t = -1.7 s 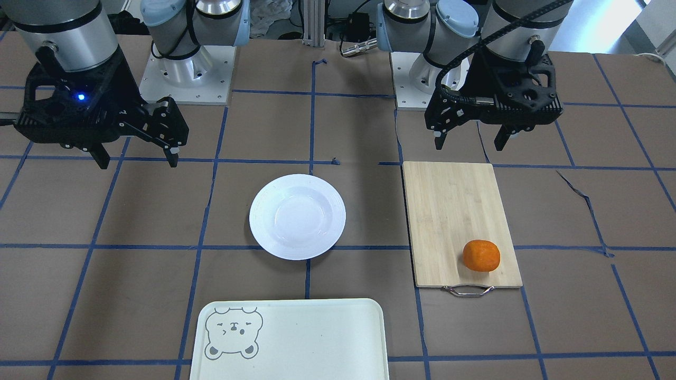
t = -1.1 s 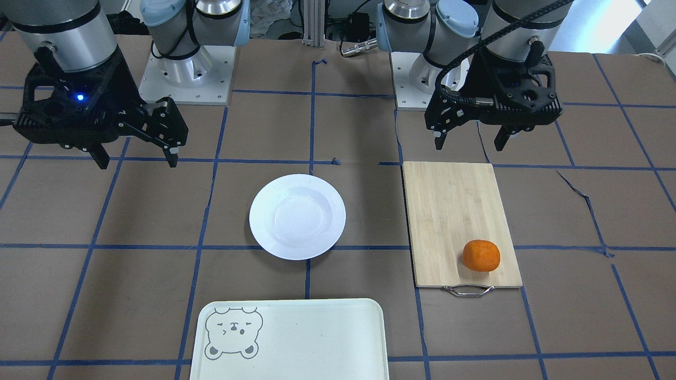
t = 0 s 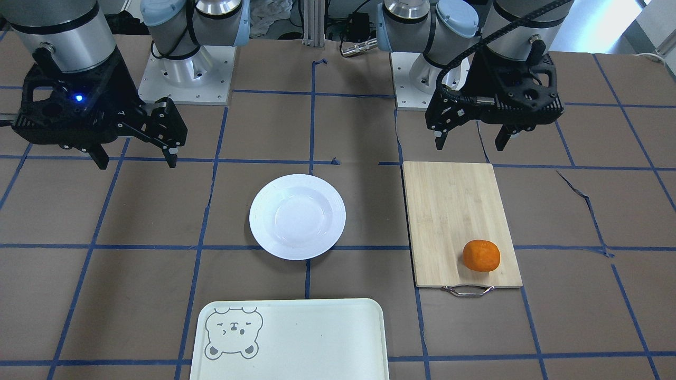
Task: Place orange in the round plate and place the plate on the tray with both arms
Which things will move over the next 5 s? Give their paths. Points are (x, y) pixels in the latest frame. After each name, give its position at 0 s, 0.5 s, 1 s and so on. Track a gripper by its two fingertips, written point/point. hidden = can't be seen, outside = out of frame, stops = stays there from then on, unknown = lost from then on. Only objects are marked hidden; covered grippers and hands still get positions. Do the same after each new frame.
orange: (482, 255) (482, 255) (482, 255) (482, 255) (482, 255) (482, 255) (482, 255) (482, 255) (463, 249) (420, 235) (376, 220)
robot's left gripper: (496, 145)/(441, 145) (493, 146)/(439, 146) (490, 145)/(436, 144) (490, 146)/(436, 146) (492, 155)/(440, 155) (513, 199)/(466, 201) (509, 245)/(469, 247) (503, 257)/(465, 258) (494, 257)/(465, 258) (479, 249)/(450, 250) (399, 223)/(369, 228)

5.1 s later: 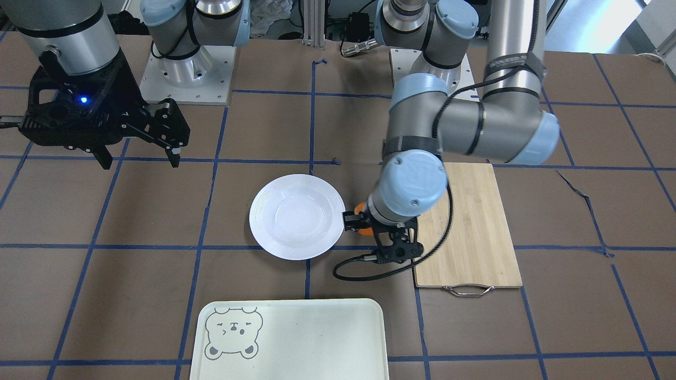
orange: (371, 218) (334, 214) (308, 211) stops
robot's left gripper: (389, 219)/(359, 225) (327, 202)/(300, 211) (323, 205)/(295, 214) (339, 206)/(301, 219) (377, 180)/(330, 187) (399, 159)/(348, 158) (437, 146)/(385, 148) (446, 150)/(395, 152) stops
robot's right gripper: (174, 163)/(112, 165) (174, 163)/(112, 165) (174, 163)/(112, 165) (191, 177)/(135, 182) (212, 214)/(171, 218) (257, 216)/(224, 220) (268, 228)/(238, 229) (275, 217)/(247, 217) (289, 208)/(260, 210) (289, 206)/(262, 209) (279, 211)/(267, 212)

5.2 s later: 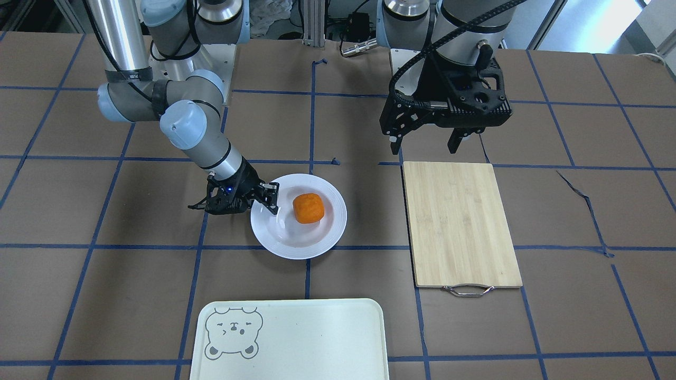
orange: (308, 208) (310, 234) (312, 260) (314, 290) (314, 336) (312, 358) (308, 355) stops
white round plate: (299, 216) (296, 245) (294, 274) (292, 305) (292, 342) (291, 360) stops
robot's right gripper: (275, 212)/(269, 212) (271, 220)/(268, 220) (269, 236)/(267, 236) (259, 305)/(256, 305) (258, 353)/(256, 352) (259, 359)/(247, 354) (205, 354)/(163, 348) (145, 268)/(84, 265) (158, 147)/(93, 146) (170, 160)/(108, 160) (170, 162)/(107, 163)

